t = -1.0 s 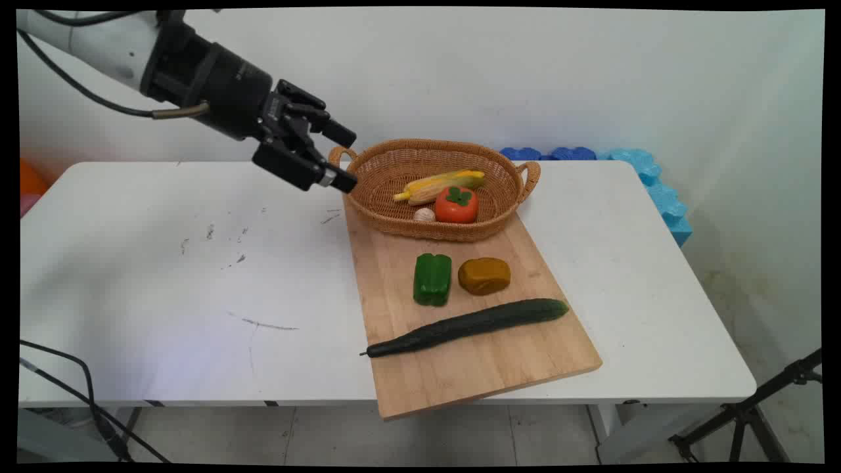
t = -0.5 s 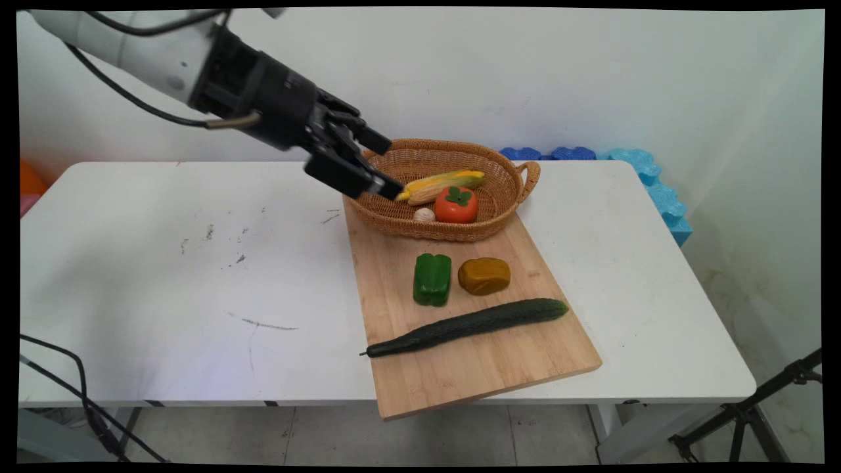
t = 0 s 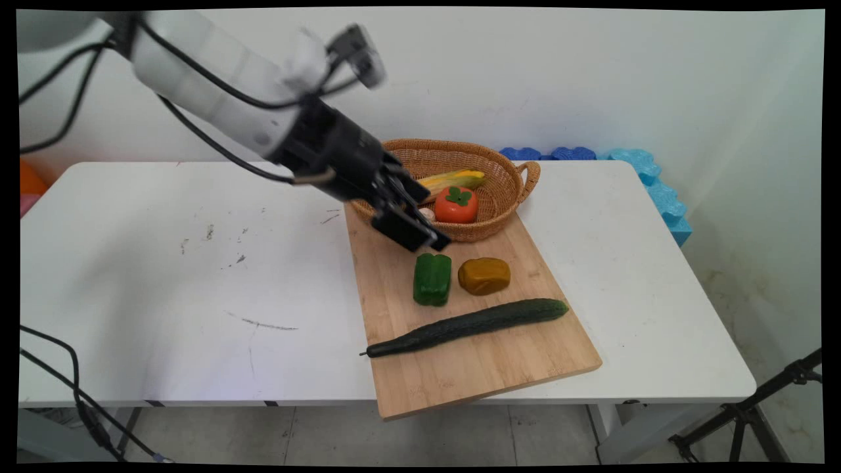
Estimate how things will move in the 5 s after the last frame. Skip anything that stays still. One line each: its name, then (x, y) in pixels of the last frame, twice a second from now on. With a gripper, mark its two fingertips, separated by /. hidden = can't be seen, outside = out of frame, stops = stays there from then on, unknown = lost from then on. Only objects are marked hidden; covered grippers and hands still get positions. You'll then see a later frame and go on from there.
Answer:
long green cucumber: (468, 323) (468, 323) (468, 323) (468, 323) (468, 323) (468, 323) (472, 312) (468, 275) (446, 214) (418, 163) (405, 148)
robot gripper: (445, 244)/(426, 197) (470, 279)/(448, 233) (482, 309)/(461, 264) (483, 326)/(468, 285) (482, 332)/(471, 300) (479, 332)/(472, 311) (482, 320)/(475, 300) (475, 282)/(469, 263) (448, 215)/(445, 198) (423, 160)/(420, 145) (416, 146)/(412, 133)

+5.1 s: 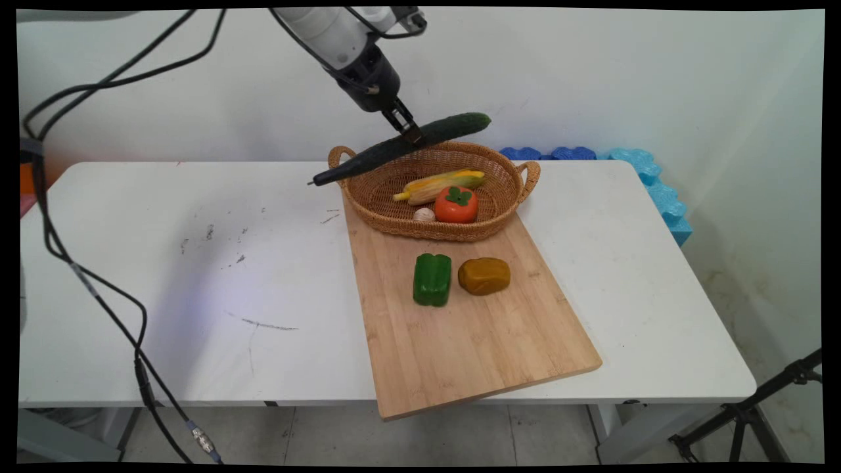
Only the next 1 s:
long green cucumber: (402, 145) (412, 152) (420, 160)
robot gripper: (414, 142)/(410, 130) (426, 149)/(422, 137) (436, 159)/(431, 147)

